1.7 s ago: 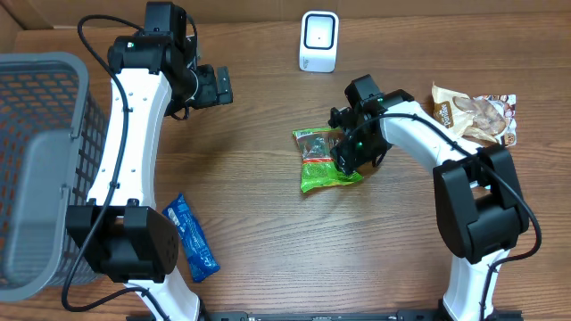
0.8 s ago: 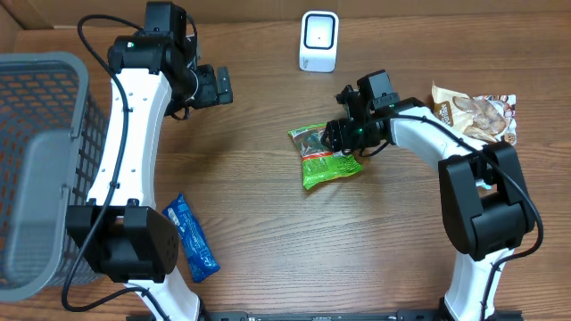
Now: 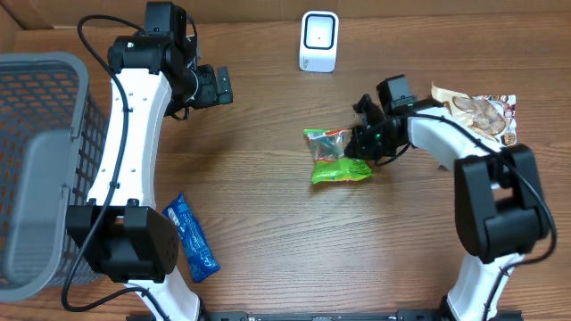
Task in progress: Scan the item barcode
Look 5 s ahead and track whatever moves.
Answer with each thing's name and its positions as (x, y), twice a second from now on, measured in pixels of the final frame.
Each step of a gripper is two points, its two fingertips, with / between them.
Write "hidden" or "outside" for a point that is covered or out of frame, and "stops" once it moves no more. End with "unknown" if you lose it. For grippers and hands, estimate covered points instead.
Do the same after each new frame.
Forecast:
green snack bag: (336, 156) (337, 140) (338, 125) (342, 103) (361, 59) (365, 36) (360, 30) (352, 17) (345, 11) (344, 15) (344, 21)
robot's right gripper: (349, 151)/(349, 151) (362, 103)/(362, 103) (351, 106)/(351, 106) (357, 99)/(357, 99) (365, 52)/(365, 52) (367, 25)/(367, 24) (361, 33)/(361, 33) (345, 5)/(345, 5) (340, 18)/(340, 18) stops

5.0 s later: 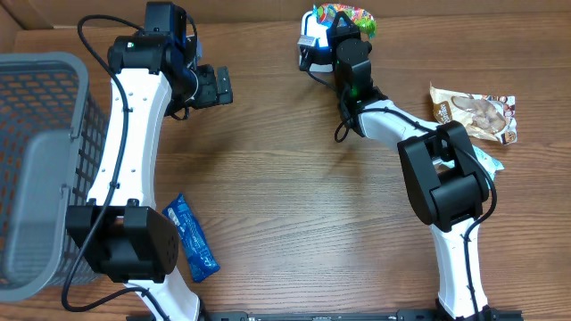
green snack bag: (344, 21) (342, 34) (340, 47) (305, 98) (360, 112) (444, 123) (477, 145) (482, 145) (486, 146) stops
robot's left gripper: (184, 106)/(228, 96) (184, 106)/(228, 96) (184, 106)/(228, 96) (184, 106)/(228, 96) (184, 106)/(228, 96) (184, 106)/(228, 96) (184, 106)/(228, 96) (184, 106)/(228, 96) (184, 106)/(228, 96) (159, 94)/(208, 80) (159, 153)/(209, 135)
robot's right gripper: (344, 17)/(344, 17) (343, 17)/(343, 17) (339, 38)/(339, 38) (298, 110)/(298, 110) (355, 104)/(355, 104) (501, 125)/(501, 126) (493, 123)/(513, 142) (471, 88)/(501, 107) (335, 133)/(365, 133) (255, 182)/(282, 167) (331, 127)/(361, 129)

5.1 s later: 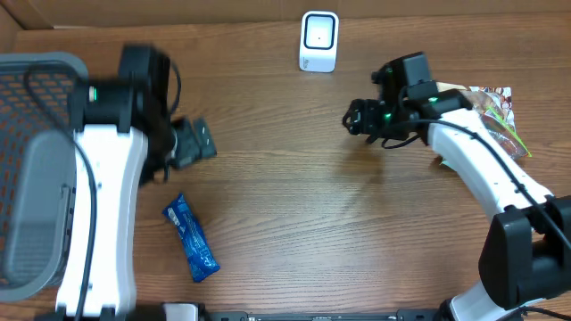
blue Oreo pack: (191, 237) (191, 237) (194, 236) (231, 200) (267, 163) (294, 142) (314, 131) (312, 119) (303, 127) (298, 120) (280, 112)
robot's left gripper: (157, 177)/(206, 156) (170, 244)/(209, 217) (194, 252)/(217, 235) (218, 213)/(219, 213) (257, 171)/(257, 171) (293, 163)/(293, 164) (293, 143)/(293, 143) (285, 124)/(285, 124) (270, 136)/(270, 136) (277, 138)/(278, 138) (272, 132)/(272, 132)
robot's right gripper: (344, 122)/(374, 126) (349, 128)/(379, 132) (349, 129)/(379, 132) (349, 130)/(379, 132) (350, 130)/(380, 132) (351, 130)/(380, 133) (353, 129)/(382, 131) (352, 127)/(382, 130) (344, 126)/(372, 129) (336, 122)/(361, 129) (330, 121)/(350, 128)

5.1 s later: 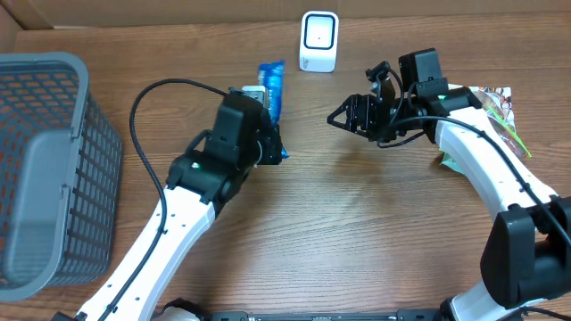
blue Oreo pack: (272, 110) (304, 140) (317, 152) (317, 152) (315, 152) (311, 152) (324, 152) (327, 152) (324, 153) (349, 151) (353, 160)
robot's left gripper: (271, 132)/(271, 132) (310, 153)/(312, 153) (300, 131)/(330, 127) (242, 111)/(266, 98) (226, 102)/(259, 98) (199, 121)/(239, 114) stops
robot's right gripper: (329, 121)/(350, 128) (342, 120)/(364, 128) (351, 120)/(373, 127) (340, 133)/(353, 139) (323, 145)/(331, 150) (319, 151)/(319, 151) (344, 134)/(344, 134) (339, 133)/(364, 137) (326, 156)/(329, 157) (347, 156)/(347, 156) (360, 156)/(360, 156)

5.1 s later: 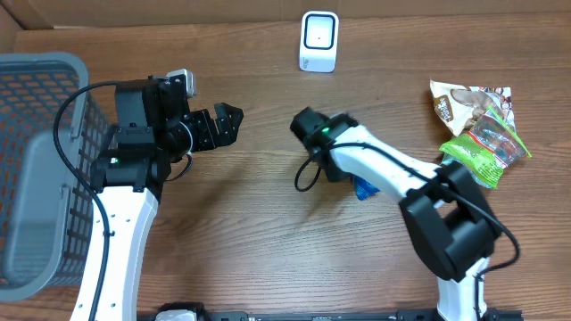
blue Oreo pack: (352, 163) (341, 169) (341, 169) (341, 169) (341, 169) (342, 169) (361, 137) (385, 93) hidden (342, 28) (334, 26)
robot's right gripper: (358, 163)/(359, 163) (319, 188)/(337, 176) (324, 133)/(357, 127) (332, 154)/(357, 156) (329, 160)/(352, 164) (336, 161)/(346, 164) (351, 158)/(352, 158) (392, 73)/(394, 73) outside (338, 30)/(339, 29) (331, 25)/(331, 24)

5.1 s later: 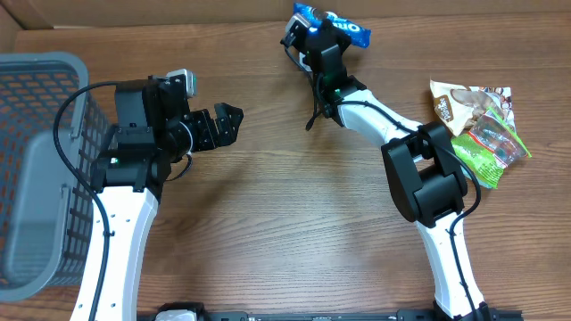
blue Oreo pack: (332, 25) (331, 28) (344, 31) (345, 35) (350, 48) (425, 84) (500, 119) (478, 138) stops
robot's right gripper: (328, 26)/(329, 25) (329, 28)/(330, 27) (341, 31)/(341, 30) (341, 32)/(342, 31) (344, 47)/(344, 46) (397, 67)/(398, 66) (504, 112)/(506, 113) (483, 108)/(508, 133) (476, 92)/(512, 107) (451, 153)/(502, 160) (461, 163)/(516, 175)

